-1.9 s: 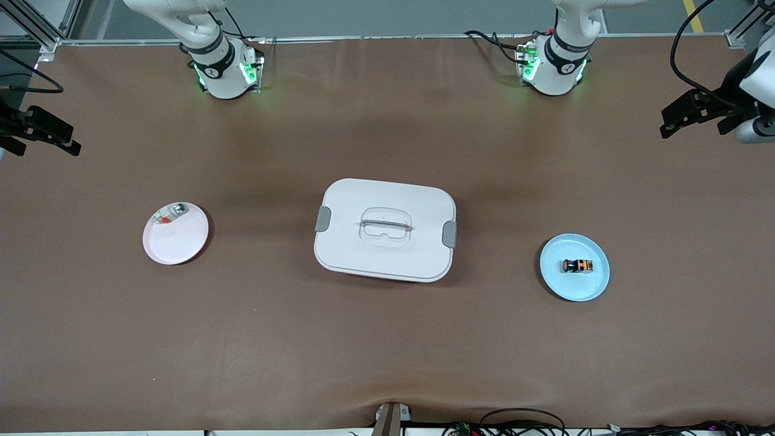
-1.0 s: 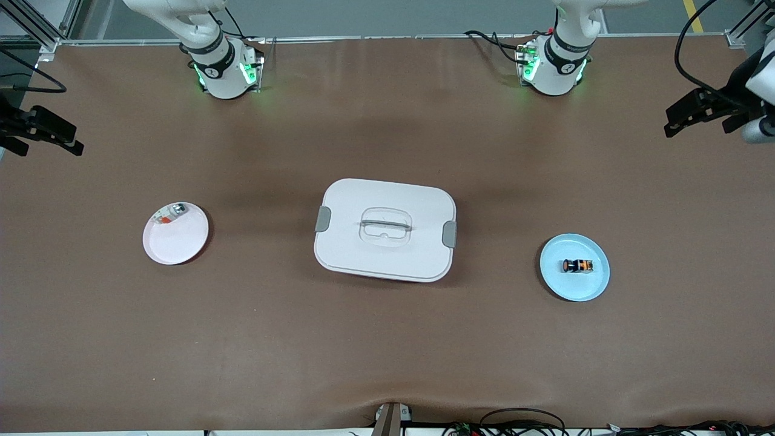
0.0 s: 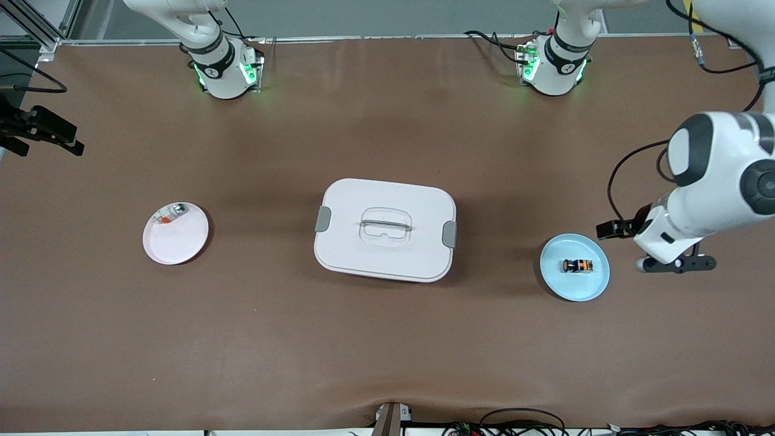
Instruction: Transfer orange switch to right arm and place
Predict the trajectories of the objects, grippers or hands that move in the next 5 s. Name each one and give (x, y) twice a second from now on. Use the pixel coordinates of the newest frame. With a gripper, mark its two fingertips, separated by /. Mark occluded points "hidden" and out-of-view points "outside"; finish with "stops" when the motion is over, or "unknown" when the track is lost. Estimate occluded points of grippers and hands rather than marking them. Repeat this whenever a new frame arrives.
robot's left gripper: (602, 235)/(642, 233) (579, 257)/(614, 255) (573, 265)/(607, 264) (569, 269)/(602, 269) (564, 268)/(596, 268) (563, 266)/(594, 265) (566, 268)/(590, 268) (570, 257)/(597, 258) (555, 231)/(582, 230) (498, 206)/(525, 200) (439, 175)/(464, 163)
robot's right gripper: (29, 151)/(80, 151) (29, 151)/(80, 151) (29, 151)/(80, 151) (29, 151)/(80, 151) (29, 151)/(80, 151) (31, 152)/(82, 151) (31, 152)/(82, 151) (31, 152)/(82, 151) (39, 152)/(90, 150) (71, 146)/(122, 140) (146, 119)/(193, 110)

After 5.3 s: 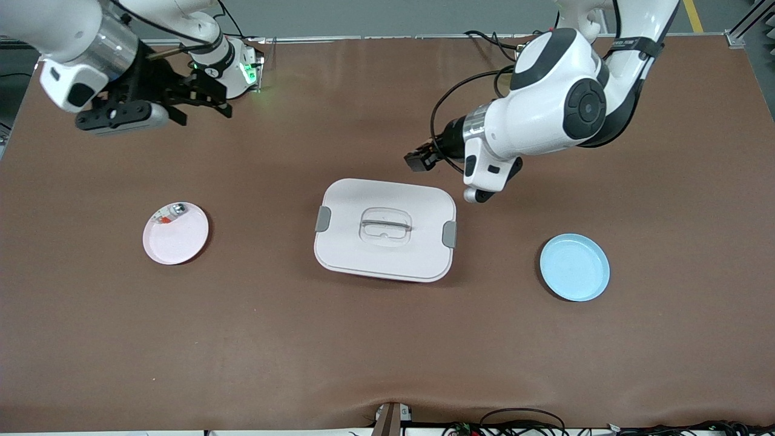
orange and black switch: hidden (398, 149) (386, 151) (374, 153) (371, 153) stops
robot's left gripper: (407, 160)/(429, 142) (382, 166)/(398, 142) (365, 173)/(377, 146) (362, 174)/(373, 146) (357, 173)/(368, 145) stops
robot's right gripper: (189, 120)/(231, 112) (234, 105)/(267, 103) (291, 94)/(324, 94) (308, 117)/(338, 119) (335, 132)/(366, 134) (350, 139)/(382, 139) (347, 145)/(380, 144) (334, 158)/(365, 160) (346, 154)/(377, 155) (353, 156)/(380, 157) (361, 158)/(376, 159)

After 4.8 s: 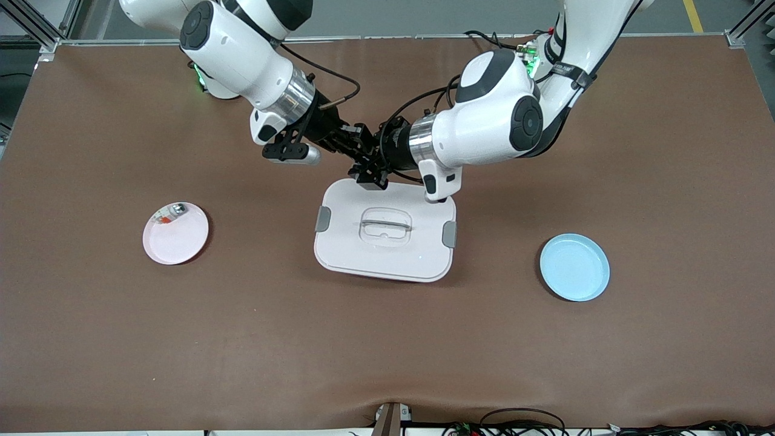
orange and black switch: (367, 151) (367, 151) (358, 150) (344, 145) (274, 128) (182, 125) (142, 158) (142, 187) (151, 207) (157, 221) (165, 224)
robot's left gripper: (351, 173)/(363, 145) (351, 173)/(363, 145) (352, 180)/(367, 142) (401, 211)/(416, 175) (480, 238)/(505, 209) (550, 231)/(587, 208) (606, 218)/(653, 201) (650, 183)/(704, 172) (672, 154)/(727, 147) (671, 149)/(726, 142) (674, 148)/(728, 141)
robot's right gripper: (361, 158)/(376, 159) (361, 158)/(376, 159) (360, 160)/(375, 160) (342, 138)/(359, 136) (261, 122)/(280, 114) (165, 125)/(181, 110) (126, 165)/(137, 147) (126, 199)/(135, 183) (136, 214)/(144, 199) (149, 231)/(155, 217) (163, 234)/(168, 221)

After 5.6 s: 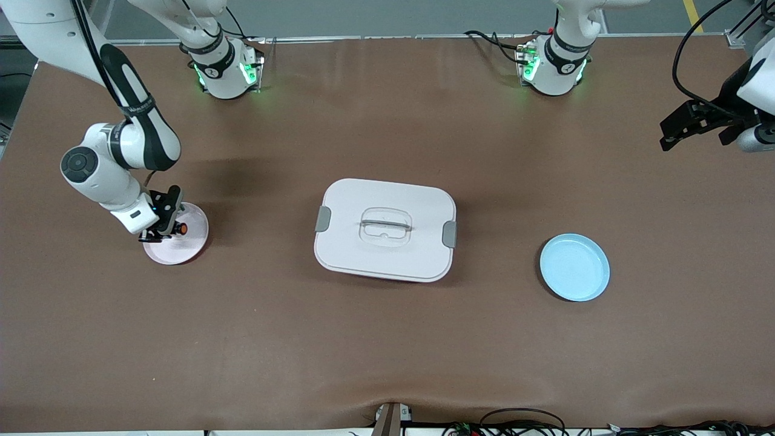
robot's left gripper: (665, 147)/(719, 141) (662, 141)/(715, 136) (659, 132)/(712, 128) (656, 132)/(709, 127) (655, 132)/(708, 128) (655, 134)/(707, 130) (655, 138)/(708, 134) stops
robot's right gripper: (166, 236)/(170, 223) (169, 238)/(173, 225) (168, 240)/(173, 227) (150, 255)/(163, 227) (128, 243)/(153, 217) (120, 232)/(155, 219) (125, 228)/(161, 224) (110, 221)/(148, 219) (89, 212)/(131, 212) (63, 188)/(109, 189) (40, 159)/(90, 161)

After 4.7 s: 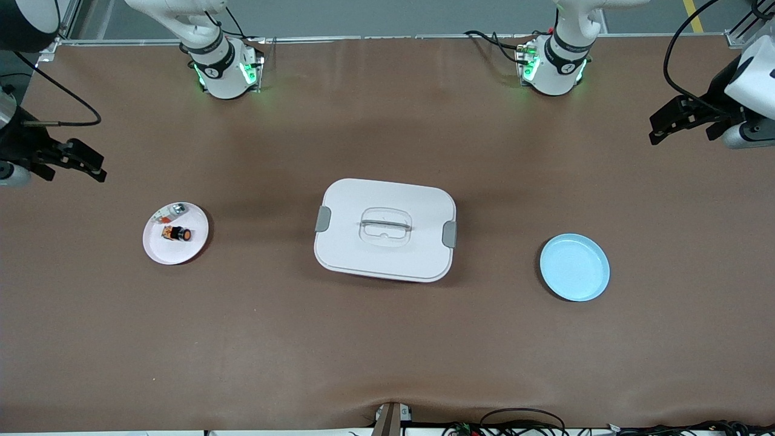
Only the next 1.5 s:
robot's right gripper: (54, 177)/(102, 178) (33, 149)/(83, 152) (20, 142)/(72, 146) (18, 141)/(70, 145)

